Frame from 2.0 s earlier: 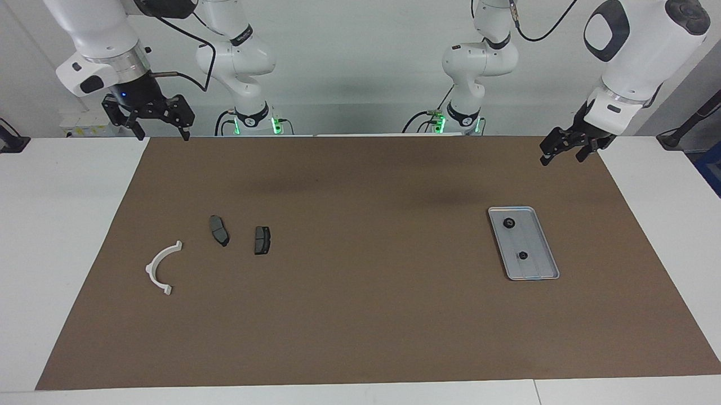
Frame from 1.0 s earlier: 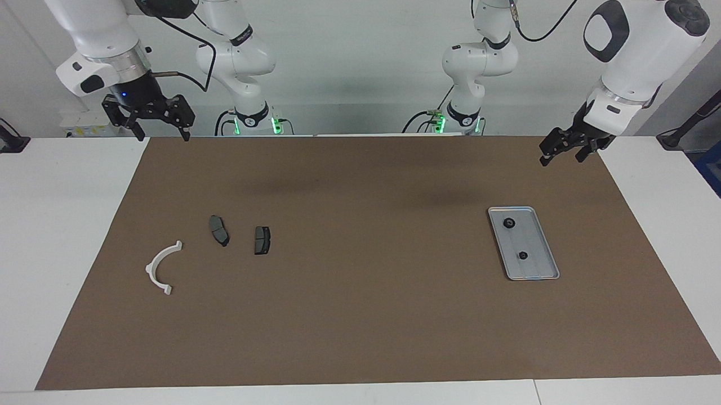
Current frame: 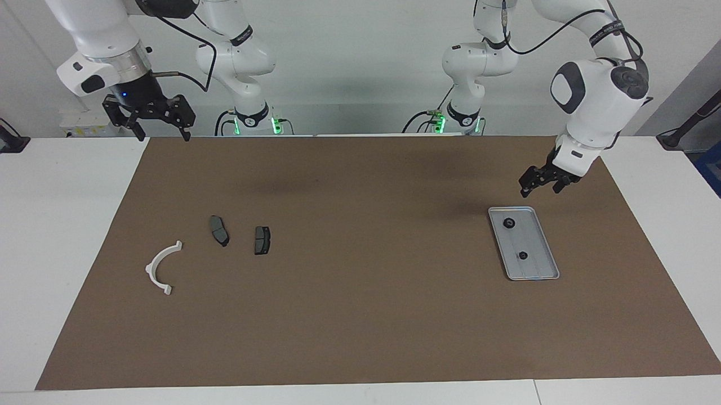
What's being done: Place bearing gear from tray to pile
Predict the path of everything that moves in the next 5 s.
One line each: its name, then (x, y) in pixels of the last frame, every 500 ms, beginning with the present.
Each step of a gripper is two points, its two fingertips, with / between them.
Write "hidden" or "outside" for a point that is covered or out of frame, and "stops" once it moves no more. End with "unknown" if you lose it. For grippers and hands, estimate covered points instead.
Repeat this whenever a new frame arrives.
larger black bearing gear: (509, 223) (509, 223) (509, 223) (509, 223) (509, 223) (508, 223) (500, 222) (427, 213) (367, 213) (358, 224) (349, 235)
robot's left gripper: (526, 195)/(556, 190) (514, 210)/(540, 206) (505, 217)/(528, 213) (499, 222)/(521, 218) (499, 223)/(520, 220) (504, 224)/(514, 223) (502, 224)/(512, 222) (426, 219)/(437, 215) (358, 219)/(368, 215) (346, 236)/(355, 231) (345, 239)/(354, 234)

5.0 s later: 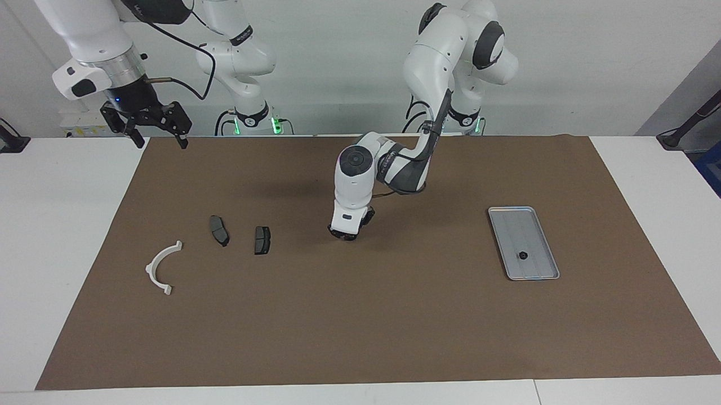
robot's left gripper: (345, 239)/(354, 234) (343, 242)/(358, 233) (356, 247)/(380, 231) (416, 240)/(446, 229) (482, 242)/(511, 240) (512, 253)/(538, 252) (514, 254)/(533, 253) stops
robot's right gripper: (143, 145)/(183, 146) (140, 145)/(180, 146) (143, 147)/(183, 148) (161, 191)/(201, 191) (255, 228)/(290, 230) (311, 219)/(344, 222) (342, 224)/(373, 226) (340, 230)/(370, 232) (338, 231)/(367, 233) (333, 235)/(362, 237) (343, 236)/(357, 237)

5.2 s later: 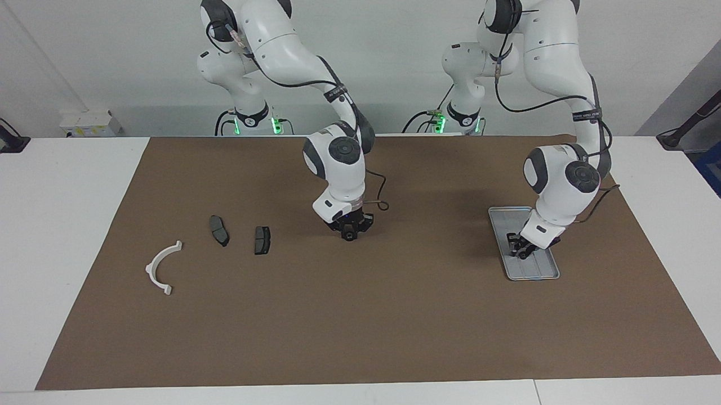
larger black bearing gear: (349, 235) (285, 248) (208, 262) (203, 267) (203, 273) stops
smaller black bearing gear: (523, 255) (523, 255) (489, 255) (426, 240) (373, 235) (363, 240) stops
robot's left gripper: (516, 254)/(528, 253) (519, 254)/(527, 254) (492, 256)/(499, 255) (405, 236)/(413, 233) (361, 234)/(368, 231) (358, 242)/(365, 240) (360, 243)/(367, 240) (360, 244)/(367, 241) (358, 250)/(382, 239) (440, 228)/(466, 212) (502, 179)/(532, 167)
robot's right gripper: (343, 236)/(354, 237) (289, 247)/(301, 246) (190, 264)/(204, 262) (198, 269)/(211, 267) (197, 275)/(209, 273) (199, 277)/(211, 275) (190, 276)/(217, 272) (199, 271)/(227, 267) (198, 269)/(231, 265) (249, 257)/(280, 257) (331, 225)/(361, 226)

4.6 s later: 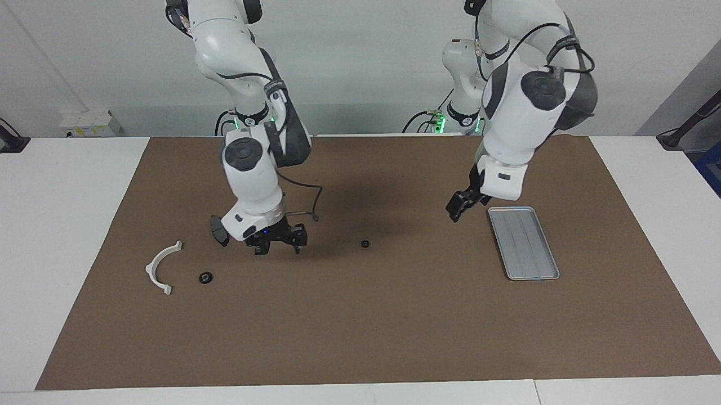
smaller black bearing gear: (365, 243) (365, 243) (365, 243) (365, 243) (365, 243) (365, 243) (365, 243) (368, 243) (362, 247) (296, 263) (249, 273)
robot's left gripper: (457, 218)/(484, 203) (507, 169)/(537, 158) (531, 144)/(563, 137) (535, 154)/(567, 147) (536, 154)/(568, 148) (537, 153)/(570, 148) (539, 153)/(573, 148) (536, 153)/(571, 148) (533, 158)/(568, 153) stops
robot's right gripper: (267, 251)/(297, 251) (338, 222)/(368, 222) (349, 232)/(377, 232) (349, 237)/(377, 237) (351, 241)/(380, 241) (350, 244)/(378, 244) (351, 247)/(379, 246) (363, 246)/(374, 246) (361, 248)/(369, 247) (291, 267)/(300, 266) (214, 281)/(223, 279)

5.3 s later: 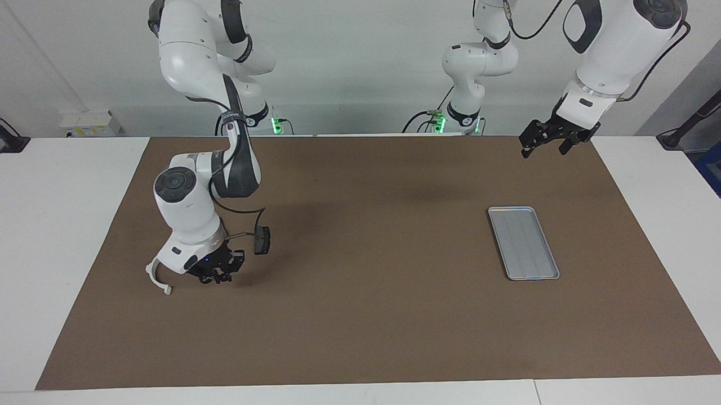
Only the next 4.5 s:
robot's right gripper: (220, 280)/(229, 279) (226, 280)/(235, 278) (228, 277)/(236, 275) (220, 278)/(242, 273) (209, 266)/(246, 262) (179, 206)/(222, 202) (160, 168)/(203, 166) (146, 167)/(186, 166) (138, 167)/(180, 166) (138, 161)/(179, 160)

